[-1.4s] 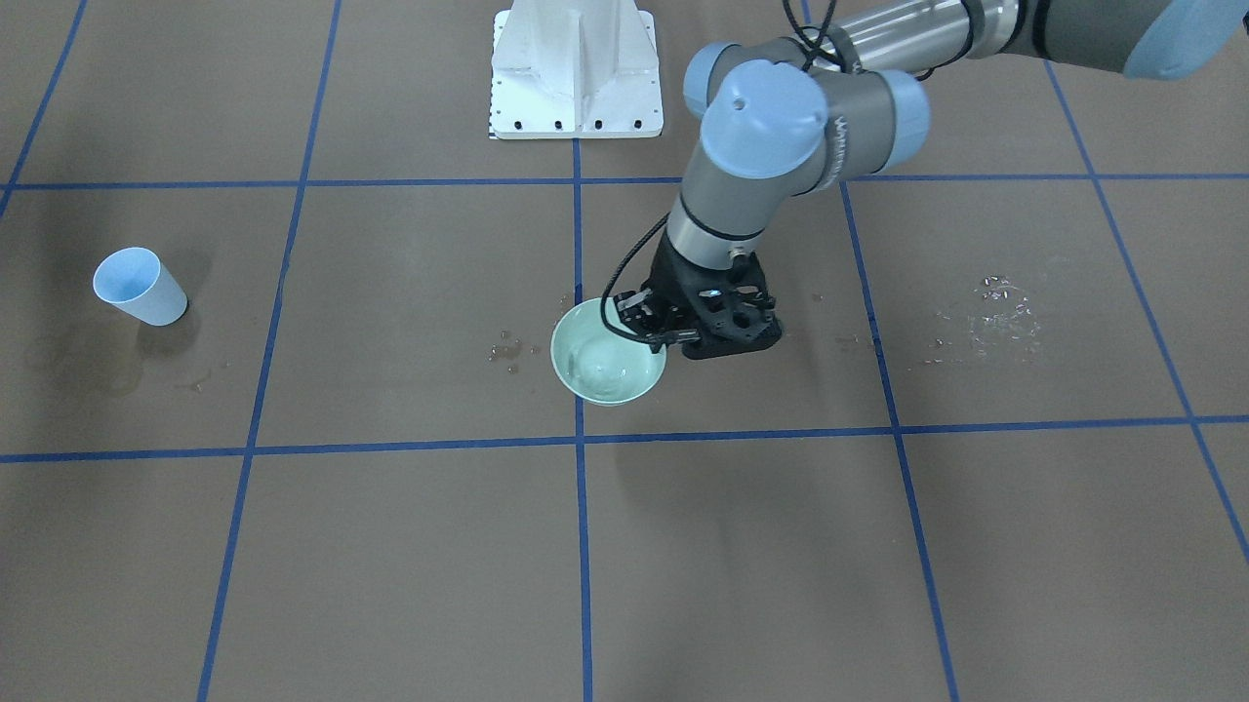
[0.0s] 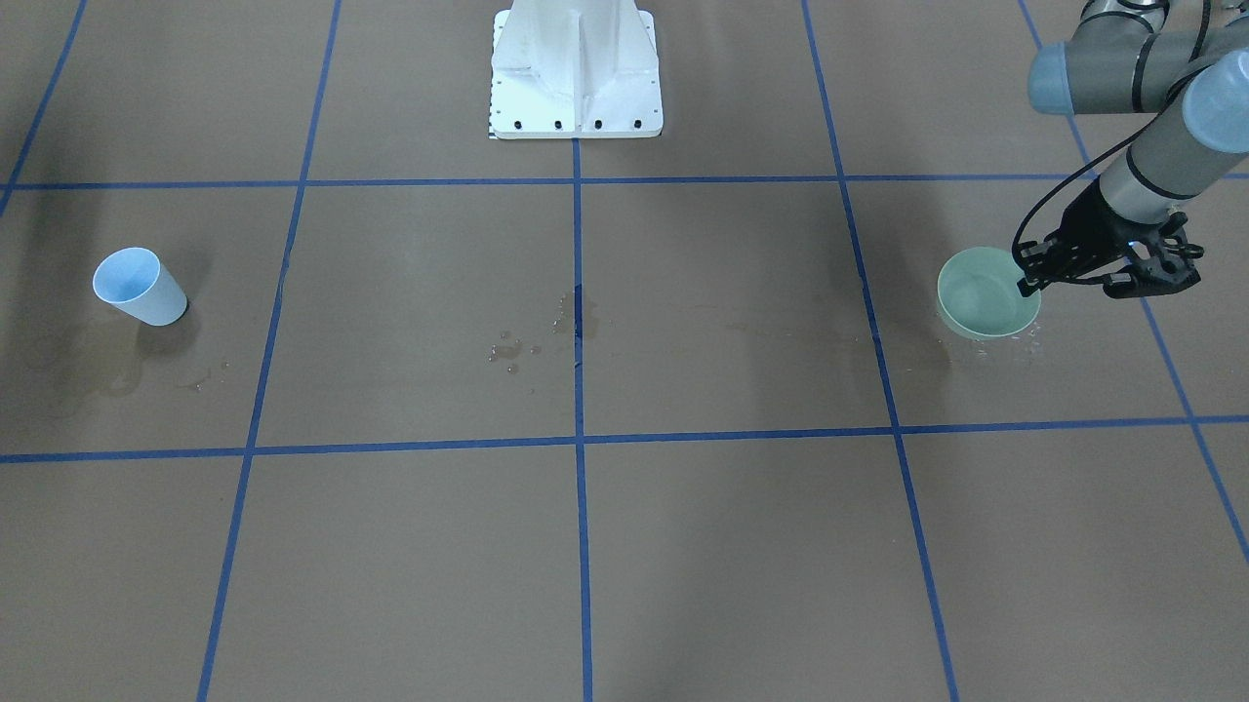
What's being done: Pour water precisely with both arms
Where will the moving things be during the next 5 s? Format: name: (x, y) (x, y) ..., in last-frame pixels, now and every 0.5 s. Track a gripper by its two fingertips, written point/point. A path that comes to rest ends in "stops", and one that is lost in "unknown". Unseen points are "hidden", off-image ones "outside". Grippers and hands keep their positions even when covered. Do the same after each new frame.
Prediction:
pale green bowl: (987, 294) (965, 312) (944, 328) stops
robot's left gripper: (1020, 304)/(1018, 304) (995, 324)/(994, 324) (979, 325)/(976, 325) (1002, 318)/(954, 322) (1101, 317)/(1035, 315) outside/(1229, 281) outside outside outside stops

